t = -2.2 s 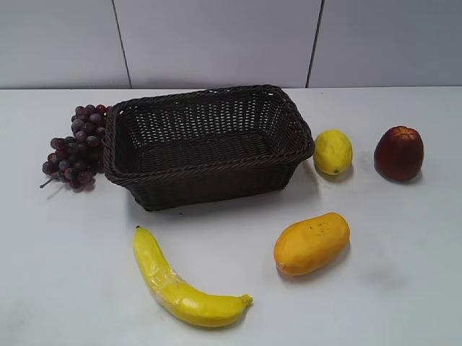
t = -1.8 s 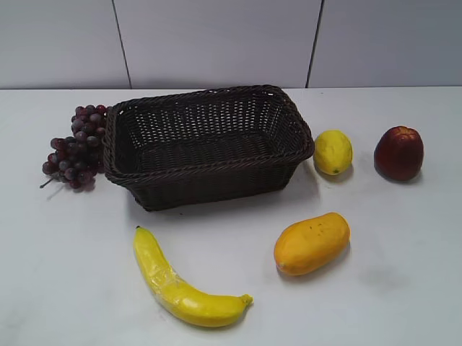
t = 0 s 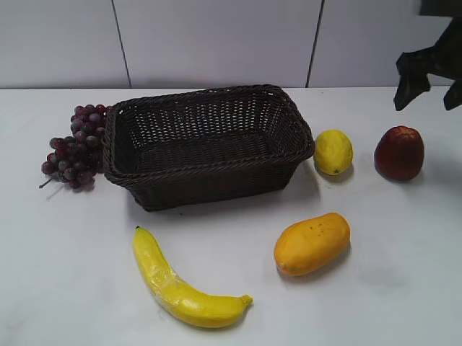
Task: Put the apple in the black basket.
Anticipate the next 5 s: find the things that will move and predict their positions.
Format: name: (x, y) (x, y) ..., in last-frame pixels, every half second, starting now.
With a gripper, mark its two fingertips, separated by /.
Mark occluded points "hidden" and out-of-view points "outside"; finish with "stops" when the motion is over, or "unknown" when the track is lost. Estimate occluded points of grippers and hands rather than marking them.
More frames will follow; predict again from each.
dark red apple: (398, 153) (398, 153) (399, 150) (400, 143) (400, 143) (400, 143) (398, 143) (399, 136) (349, 99) (283, 78) (225, 116)
robot's right gripper: (401, 105)/(446, 105) (388, 152)/(427, 150) (394, 153)/(431, 151) (422, 80)/(422, 80) (401, 76)/(440, 74) (385, 117)/(423, 115) (384, 132)/(418, 132) (383, 130)/(418, 130) (386, 74)/(424, 73) (256, 56)/(292, 47) (210, 113)/(243, 107)

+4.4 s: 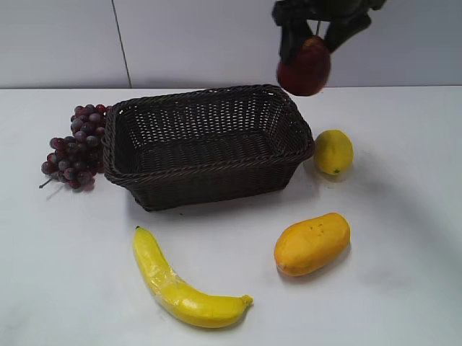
dark red apple: (304, 66) (229, 107) (222, 137) (223, 146) stops
robot's right gripper: (289, 57)/(325, 50) (211, 97)/(246, 92) (207, 129)/(238, 124) (208, 137)/(243, 129) (200, 74)/(236, 68) (277, 33)/(314, 34) (413, 53)/(455, 55) outside outside outside outside

